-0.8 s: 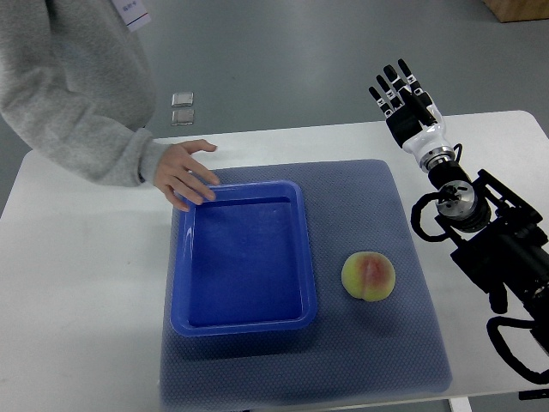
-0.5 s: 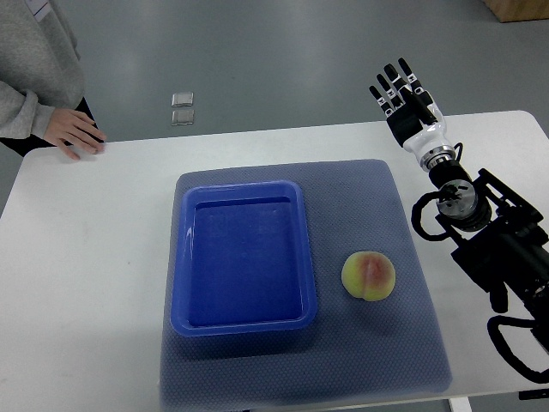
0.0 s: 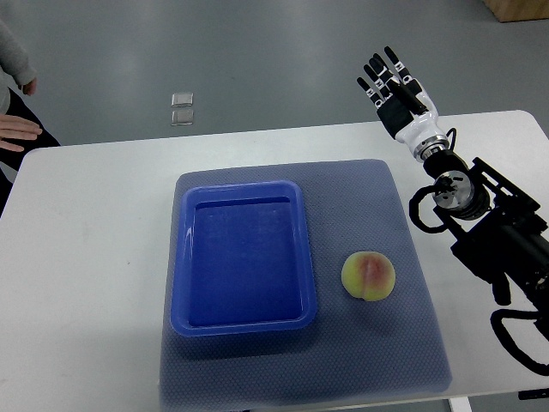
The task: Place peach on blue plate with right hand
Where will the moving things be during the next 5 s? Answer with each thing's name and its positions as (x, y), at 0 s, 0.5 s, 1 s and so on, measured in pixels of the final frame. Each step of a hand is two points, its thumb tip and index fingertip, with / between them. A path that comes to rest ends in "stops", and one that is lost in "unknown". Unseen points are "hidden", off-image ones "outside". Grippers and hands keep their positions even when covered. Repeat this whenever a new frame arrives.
yellow-red peach: (368, 276) (368, 276) (368, 276) (368, 276) (368, 276) (368, 276) (372, 242) (352, 179) (316, 110) (247, 206) (242, 241)
black and white robot hand: (392, 82)/(387, 48) (382, 153)/(351, 113) (373, 217)/(324, 171) (375, 251)/(330, 206) (377, 283)/(336, 236) (374, 298)/(337, 251) (375, 268)/(343, 227) (356, 206)/(322, 168) (321, 142)/(282, 100) (251, 231)/(222, 194) (244, 264)/(220, 228)

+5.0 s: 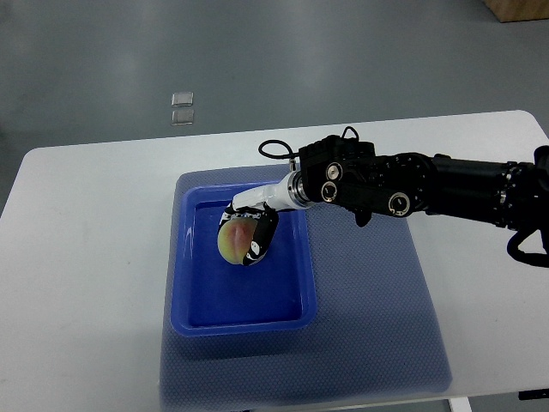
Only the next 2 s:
black and white robot hand: (244, 264)/(220, 228) (257, 176)/(241, 132) (269, 88)/(262, 35) (338, 84)/(334, 44) (405, 98)/(401, 72)

